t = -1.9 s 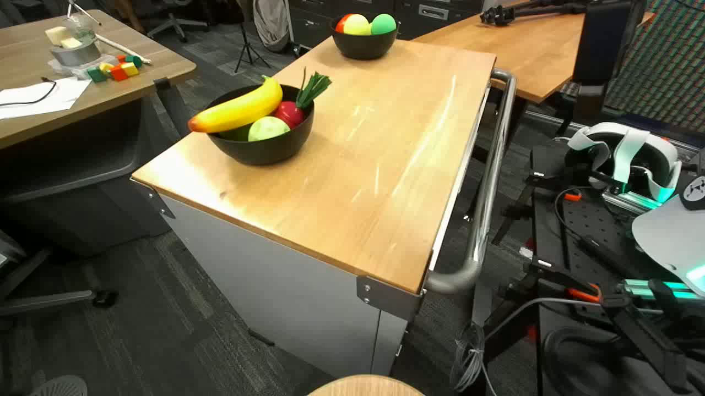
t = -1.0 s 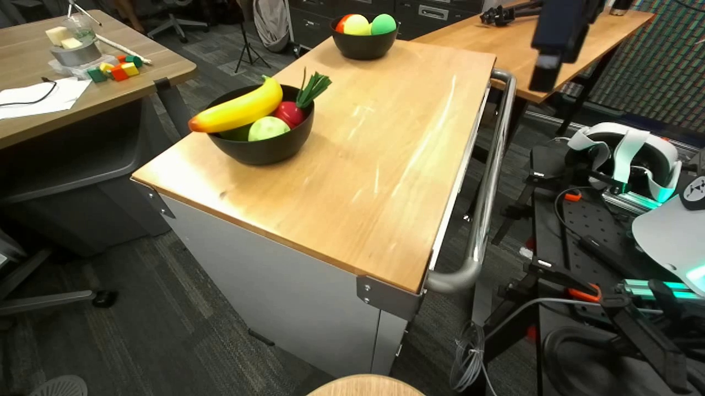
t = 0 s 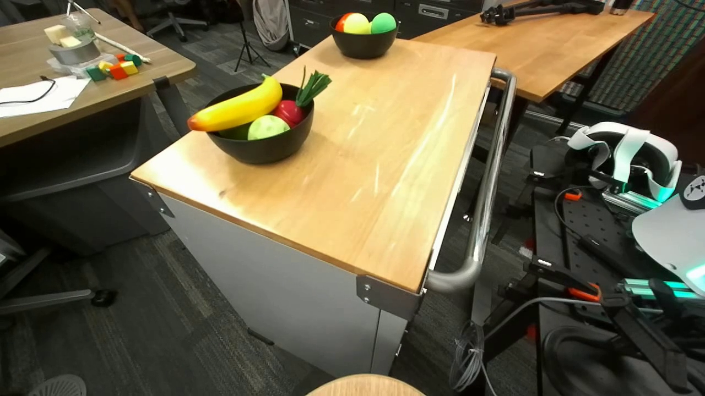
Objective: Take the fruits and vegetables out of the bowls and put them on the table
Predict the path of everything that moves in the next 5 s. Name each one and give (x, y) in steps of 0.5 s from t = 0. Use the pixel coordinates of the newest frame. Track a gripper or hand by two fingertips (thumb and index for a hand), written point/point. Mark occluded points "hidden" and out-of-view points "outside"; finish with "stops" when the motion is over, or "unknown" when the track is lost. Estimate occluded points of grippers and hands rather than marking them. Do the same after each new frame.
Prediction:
human hand: outside outside (619, 6)/(611, 12) (630, 6)/(623, 14) (636, 3)/(629, 8) (641, 5)/(631, 10) (665, 7)/(658, 15) (663, 5)/(656, 11) (661, 3)/(654, 6) outside (674, 13)/(665, 25)

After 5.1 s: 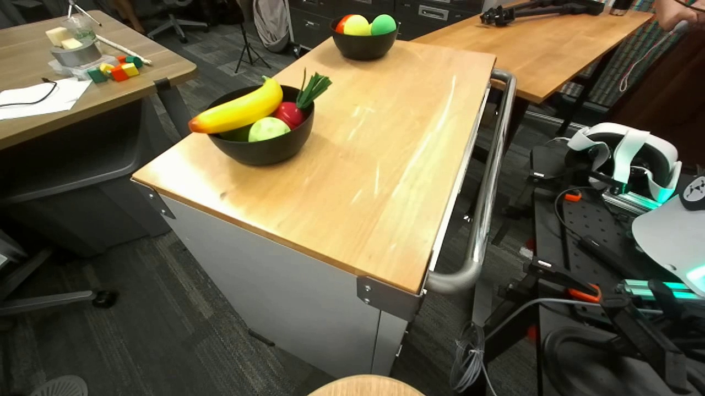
yellow banana: (239, 109) (239, 109) (239, 109) (239, 109) (239, 109) (229, 107) (208, 102) (238, 134) (328, 185) (370, 202) (371, 202)
red radish with green leaves: (296, 106) (296, 106) (296, 106) (296, 106) (296, 106) (291, 115) stops
human hand: (674, 13)/(665, 25) (678, 12)/(670, 23) (682, 11)/(676, 20) (688, 24)/(680, 36) (693, 39)/(685, 54) (692, 26)/(684, 40) outside outside outside outside outside
gripper: outside outside/(302, 5) outside/(281, 15) (247, 48)/(283, 75) (252, 88)/(284, 114) (254, 108)/(269, 121) (243, 99)/(259, 112) (259, 133)/(282, 147) (360, 189)/(384, 200) (375, 186)/(413, 208) (330, 56)/(397, 99)

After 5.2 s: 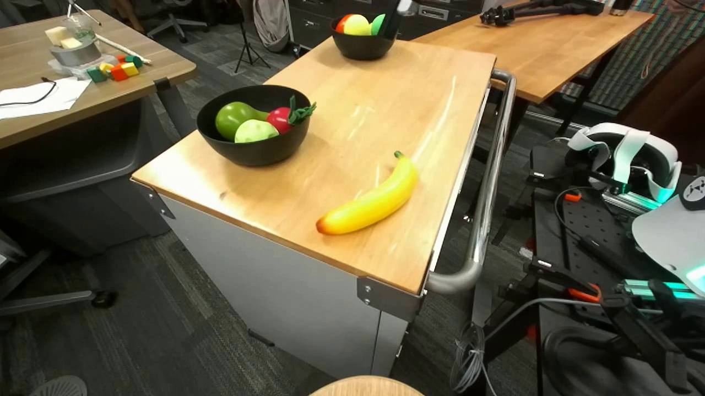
human hand: outside outside outside (670, 42)/(656, 57) (664, 53)/(651, 69) (661, 60)/(647, 77) (658, 56)/(644, 73) (655, 40)/(643, 56) (654, 19)/(642, 35) (650, 31)/(637, 46) (654, 46)/(641, 63)
gripper: (323, 5)/(381, 41) (316, 18)/(370, 56) (304, 42)/(352, 82) (310, 64)/(353, 101) (311, 79)/(345, 108) (288, 89)/(329, 128) (281, 115)/(300, 133) (277, 113)/(283, 118) (260, 87)/(267, 95) (252, 42)/(264, 57) (287, 53)/(314, 86)

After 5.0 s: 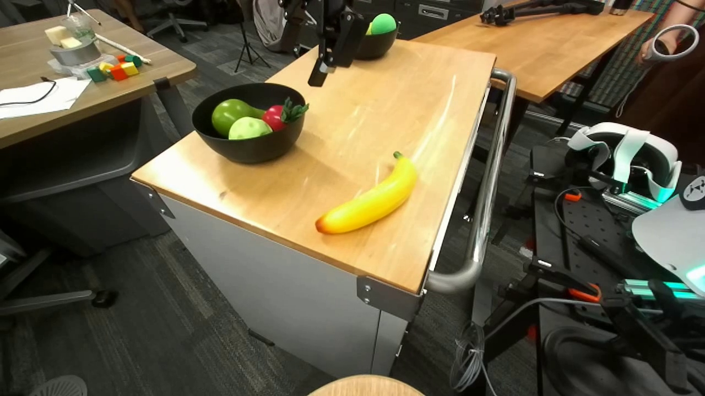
red radish with green leaves: (281, 116) (281, 116) (281, 116) (281, 115) (270, 89) (248, 4) hidden hidden hidden (335, 73) (335, 73)
light green cabbage: (250, 133) (250, 133) (250, 133) (250, 133) (252, 132) (275, 129) (279, 123) stops
human hand: (654, 46)/(641, 63) (651, 58)/(638, 73) (650, 56)/(637, 70) (650, 49)/(636, 63) (654, 6)/(645, 15) outside (639, 22)/(626, 36) (638, 18)/(625, 33) (637, 14)/(624, 29) (629, 27)/(617, 41) (613, 63)/(608, 78)
gripper: (287, 53)/(314, 86) (286, 76)/(317, 112) (291, 106)/(307, 122) (294, 110)/(295, 111) (269, 84)/(271, 85) outside outside outside (330, 17)/(334, 28) outside (269, 49)/(275, 72)

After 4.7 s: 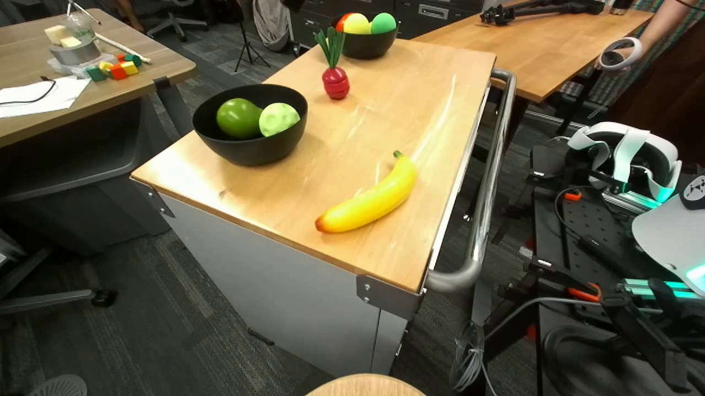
light green cabbage: (280, 122) (280, 122) (280, 122) (279, 123) (268, 122) (284, 102) (335, 112) (393, 130) (387, 106) (363, 91) (358, 90)
human hand: (619, 53)/(607, 66) (610, 68)/(609, 85) (615, 86)/(613, 101) (619, 84)/(618, 100) (631, 35)/(623, 52) (679, 14)/(672, 26) (686, 9)/(679, 19) (682, 6)/(675, 15) (636, 27)/(623, 42) (611, 59)/(598, 70) (604, 81)/(591, 92)
gripper: outside/(289, 12) (271, 67)/(268, 87) (267, 91)/(247, 107) (280, 119)/(262, 134) (270, 123)/(258, 131) (262, 101)/(259, 108) (366, 128)/(373, 135) (388, 124)/(401, 134) (329, 39)/(368, 70) (261, 3)/(285, 40) (256, 51)/(273, 84)

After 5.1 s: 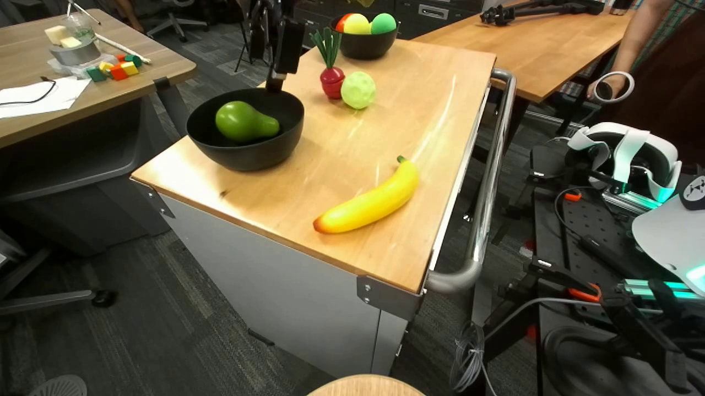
green pear: (245, 122) (245, 122) (243, 128) (243, 128) (243, 128) (243, 128) (243, 128) (243, 128) (241, 131) (239, 138) (240, 147)
human hand: (604, 87)/(590, 98) (607, 94)/(594, 104) (611, 84)/(595, 95) (625, 73)/(609, 85) (641, 70)/(625, 82) (649, 77)/(632, 89) (644, 86)/(628, 98) (644, 101)/(627, 111) (643, 99)/(626, 110) (643, 85)/(627, 97) (644, 69)/(628, 81)
gripper: (256, 60)/(273, 93) (246, 88)/(262, 119) (225, 95)/(245, 130) (202, 88)/(225, 126) (204, 84)/(230, 125) (224, 95)/(252, 136) (236, 96)/(262, 136) (246, 107)/(270, 144) (248, 124)/(270, 153) (254, 135)/(265, 148) (243, 137)/(245, 141)

